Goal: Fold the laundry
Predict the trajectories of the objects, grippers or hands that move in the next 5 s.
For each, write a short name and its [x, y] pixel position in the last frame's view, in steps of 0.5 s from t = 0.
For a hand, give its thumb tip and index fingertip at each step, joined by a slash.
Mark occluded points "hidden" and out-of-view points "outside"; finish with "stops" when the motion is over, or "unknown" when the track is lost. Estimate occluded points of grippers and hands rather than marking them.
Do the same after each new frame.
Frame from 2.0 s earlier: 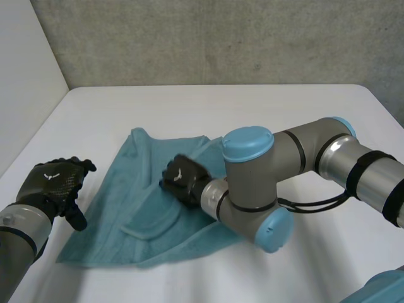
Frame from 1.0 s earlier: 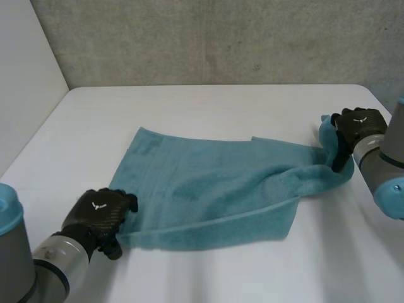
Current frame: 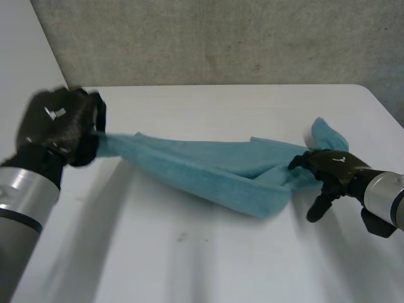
teal towel: [230, 167] [177, 148] [157, 138] [155, 139] [152, 140] [177, 102] [208, 54] [223, 105] [218, 152] [180, 131] [152, 113]
left robot hand: [89, 150]/[100, 133] [81, 88]/[100, 68] [52, 59]/[70, 42] [59, 64]/[77, 46] [60, 58]/[78, 39] outside outside [91, 148]/[100, 134] [70, 131]/[81, 118] [46, 62]/[63, 46] outside
right robot hand: [312, 218]/[290, 167] [264, 210]/[251, 181] [338, 95]/[333, 86] [272, 184]/[261, 155] [221, 213]/[218, 180] outside outside [293, 190]/[276, 169] [304, 193]/[285, 157] [315, 204]/[299, 157] [301, 211]/[289, 172]

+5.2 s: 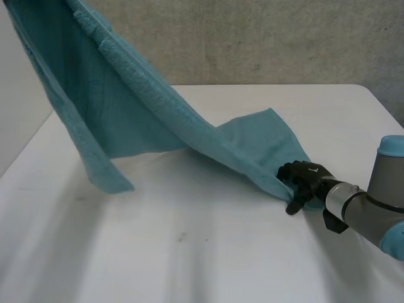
teal towel: [148, 110] [150, 108] [171, 118] [192, 129] [213, 139] [215, 141] [218, 144] [220, 172] [216, 160] [217, 159] [220, 162]
left robot hand: outside [1, 9]/[16, 0] [27, 51]/[39, 42] [52, 94]/[62, 84] [78, 136]/[85, 126] [61, 136]/[68, 125] [44, 135]/[52, 124] [51, 159]/[62, 149] [77, 133]/[84, 122] [91, 143]/[99, 108] [100, 163]/[109, 105]
right robot hand: [290, 211]/[280, 178] [351, 128]/[348, 112] [340, 141]/[333, 123] [328, 153]/[318, 134] [317, 166]/[304, 146] [347, 169]/[339, 153] [376, 173]/[374, 161] [378, 175]/[365, 159] [342, 140]/[332, 123] [342, 157]/[333, 131] [352, 182]/[343, 151]

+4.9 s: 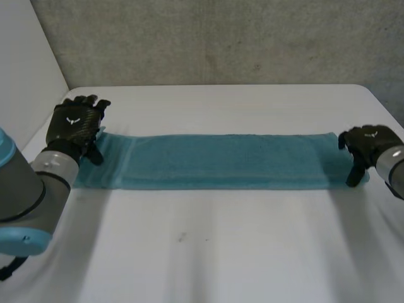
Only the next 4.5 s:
teal towel: [220, 162] [218, 162] [281, 174] [251, 173] [230, 173] [230, 173] [223, 171] [204, 167] [196, 169] [191, 172]
left robot hand: [99, 162]/[109, 103] [105, 170]/[109, 111] [104, 169]/[107, 109] [105, 169]/[109, 108] [132, 156]/[142, 92] [183, 178]/[202, 120] [158, 175]/[176, 114] [127, 160]/[139, 95] [136, 162]/[147, 100] [156, 169]/[165, 110]
right robot hand: [351, 183]/[341, 148] [355, 179]/[352, 166] outside outside [244, 149]/[227, 92] [307, 198]/[297, 157] [273, 187]/[264, 157] [193, 156]/[181, 130] [196, 151]/[185, 116] [220, 153]/[211, 105]

